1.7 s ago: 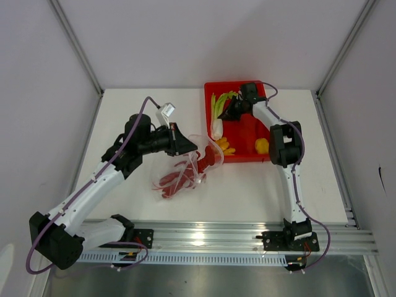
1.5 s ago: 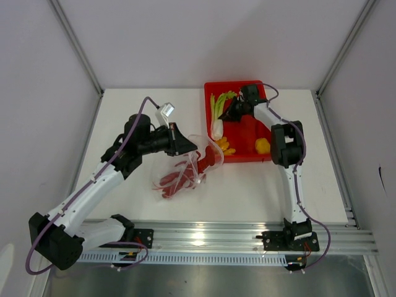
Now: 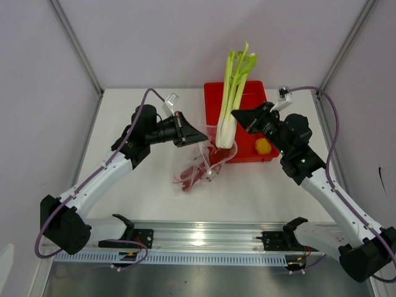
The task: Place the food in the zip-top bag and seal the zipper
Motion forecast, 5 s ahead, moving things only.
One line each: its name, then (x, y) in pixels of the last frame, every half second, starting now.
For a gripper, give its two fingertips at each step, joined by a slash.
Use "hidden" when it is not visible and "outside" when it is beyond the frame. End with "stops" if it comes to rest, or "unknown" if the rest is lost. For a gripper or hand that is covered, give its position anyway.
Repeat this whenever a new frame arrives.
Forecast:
clear zip-top bag: (203, 158) (199, 161) (196, 165) (193, 168) (196, 164) (193, 169) (197, 169) (199, 169) (209, 163) stops
red toy lobster: (202, 167) (198, 169) (195, 172) (191, 174) (194, 170) (192, 175) (196, 174) (199, 175) (208, 167) stops
celery bunch: (233, 97) (228, 114) (222, 131) (216, 148) (219, 144) (216, 149) (220, 150) (221, 147) (234, 132) (233, 133) (223, 153)
robot's left gripper: (207, 137)/(207, 137) (209, 133)/(209, 133) (210, 135)/(210, 135) (208, 138)/(208, 138) (208, 140)/(208, 140) (210, 143)/(210, 143) (212, 144)/(212, 144) (212, 145)/(212, 145) (213, 143)/(213, 143) (216, 141)/(216, 141) (217, 136)/(217, 136)
robot's right gripper: (234, 111)/(234, 111) (219, 134)/(219, 134) (216, 129)/(230, 126) (231, 122)/(248, 122) (228, 124)/(243, 126) (222, 118)/(234, 120) (215, 115)/(228, 117) (223, 117)/(223, 117) (242, 102)/(242, 102) (238, 103)/(239, 103) (225, 123)/(225, 124)

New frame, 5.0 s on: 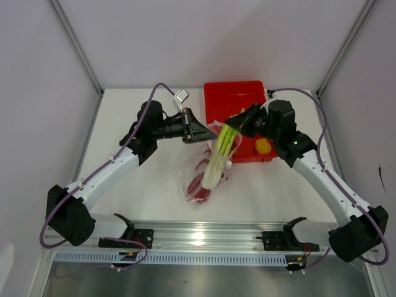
clear zip-top bag: (207, 163) (211, 170) (213, 176) (209, 179) (205, 171) (202, 165) (195, 165) (187, 167) (189, 167) (191, 167) (192, 167)
red toy lobster: (206, 170) (213, 172) (218, 176) (213, 179) (208, 172) (203, 166) (197, 166) (188, 168) (191, 169) (193, 169) (194, 169)
celery bunch: (223, 152) (220, 167) (221, 177) (218, 181) (211, 175) (205, 170) (199, 168) (193, 170) (195, 170) stops
robot's left gripper: (217, 136)/(217, 136) (218, 135)/(218, 135) (219, 135)/(219, 135) (218, 138)/(218, 138) (215, 138)/(215, 138) (213, 141)/(213, 141) (200, 139)/(200, 139) (196, 140)/(196, 140) (199, 141)/(199, 141) stops
robot's right gripper: (226, 121)/(227, 122) (213, 142)/(213, 142) (211, 148)/(211, 148) (205, 156)/(215, 154) (227, 140)/(241, 137) (231, 144)/(242, 144) (247, 128)/(259, 131) (251, 135)/(268, 138) (255, 143)/(273, 145) (255, 143)/(272, 143) (257, 146)/(271, 146)

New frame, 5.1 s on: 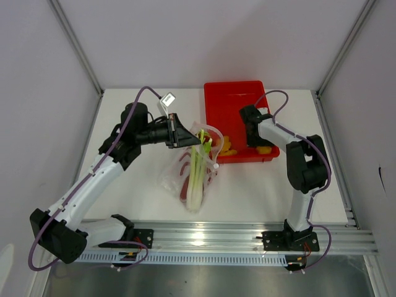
clear zip-top bag: (192, 167) (192, 167) (192, 167) (192, 167) (192, 167) (190, 167) (187, 164) stops
red toy lobster: (194, 169) (194, 169) (194, 170) (194, 170) (193, 170) (192, 169) (189, 166) stops
celery bunch: (197, 171) (197, 171) (197, 172) (197, 172) (197, 172) (196, 171) (193, 167) stops
yellow toy lemon: (264, 146) (262, 145) (252, 119) (231, 128) (213, 142) (197, 154) (188, 160) (183, 164) stops
robot's right gripper: (257, 146)/(271, 146) (256, 141)/(269, 141) (247, 115)/(261, 118) (212, 125)/(221, 127) (203, 144)/(212, 144) (205, 140)/(219, 141) (227, 122)/(242, 125) (228, 132)/(243, 135) (223, 134)/(236, 138) (219, 134)/(231, 137) (219, 139)/(227, 140)

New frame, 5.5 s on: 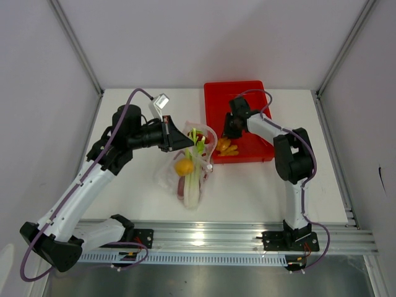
clear zip-top bag: (187, 165) (187, 165) (188, 166) (188, 168) (188, 168) (188, 168) (188, 169) (189, 170) stops
red toy lobster: (189, 166) (190, 167) (190, 168) (190, 169) (190, 170) (190, 170) (191, 171) (191, 172) stops
celery bunch: (193, 168) (194, 168) (194, 169) (194, 171) (194, 171) (194, 172) (194, 172) (194, 174) (194, 176) stops
yellow ginger root: (226, 147) (228, 146) (227, 146) (227, 147) (226, 147) (233, 145) (246, 145) stops
red chili pepper: (262, 137) (262, 137) (262, 137) (262, 137) (262, 137) (262, 137) (262, 137) (262, 137) (262, 137) (262, 137) (255, 127)
robot's right gripper: (224, 137)/(228, 137) (236, 117)/(236, 117) (225, 137)/(241, 137) (218, 146)/(234, 145) (223, 140)/(228, 140) (231, 133)/(235, 133) (242, 122)/(242, 122) (246, 128)/(257, 129) (254, 129)/(265, 129) (257, 132)/(261, 132) (258, 124)/(261, 124)

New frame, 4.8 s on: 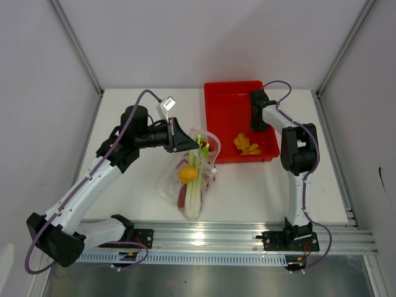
clear zip-top bag: (189, 173) (189, 173) (189, 173) (188, 173) (186, 174) (187, 172) (189, 171) (188, 171) (197, 153) (205, 148) (195, 152)
red toy lobster: (192, 175) (192, 175) (192, 175) (191, 175) (190, 176) (190, 175) (191, 174) (191, 172) (200, 151) (208, 145) (199, 153)
celery bunch: (194, 177) (194, 177) (194, 177) (194, 177) (193, 176) (194, 176) (195, 175) (195, 174) (200, 157) (207, 154) (192, 158)
yellow toy lemon: (187, 174) (187, 174) (187, 174) (187, 174) (186, 174) (187, 173) (187, 173) (187, 172) (190, 158) (193, 155) (181, 156)
red chili pepper: (262, 136) (246, 116) (222, 103) (213, 119) (205, 134) (199, 140) (198, 140) (197, 139) (196, 135) (200, 144) (195, 155)
robot's left gripper: (199, 146)/(199, 146) (198, 146)/(198, 146) (198, 146)/(198, 146) (198, 145)/(198, 145) (198, 144)/(198, 144) (198, 144)/(198, 144) (198, 144)/(198, 144) (198, 144)/(198, 144) (196, 142)/(196, 142) (194, 141)/(194, 141) (188, 137)/(188, 137)
robot's right gripper: (258, 131)/(261, 131) (256, 97)/(259, 98) (219, 108)/(221, 108) (202, 124)/(204, 124) (199, 143)/(201, 144) (203, 153)/(213, 152) (223, 135)/(233, 135) (213, 145)/(220, 145) (210, 138)/(210, 138) (214, 133)/(214, 133) (209, 141)/(209, 141)

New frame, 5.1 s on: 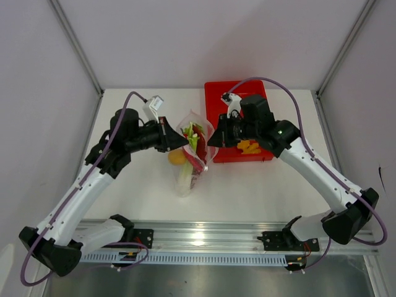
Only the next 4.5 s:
clear zip-top bag: (192, 153) (192, 155) (190, 155) (187, 159) (185, 163) (184, 166) stops
red toy lobster: (196, 155) (197, 157) (194, 155) (190, 158) (188, 162) (187, 165) stops
celery bunch: (188, 158) (192, 160) (188, 160) (189, 163) (189, 167) (188, 170) stops
yellow toy lemon: (178, 157) (179, 159) (179, 172) (182, 176) (182, 180) (181, 183) stops
yellow ginger root: (246, 145) (246, 145) (246, 145) (246, 145) (246, 145) (247, 144) (241, 143) (244, 135) (236, 117) (214, 113)
red chili pepper: (194, 158) (195, 161) (200, 171) (200, 172) (200, 174) stops
robot's right gripper: (208, 143)/(208, 143) (203, 141)/(203, 141) (199, 137)/(203, 136) (224, 109)/(237, 109) (238, 123)/(254, 126) (237, 142)/(254, 145) (241, 139)/(242, 139) (246, 129)/(246, 129) (243, 107)/(243, 107) (215, 99)/(216, 99)

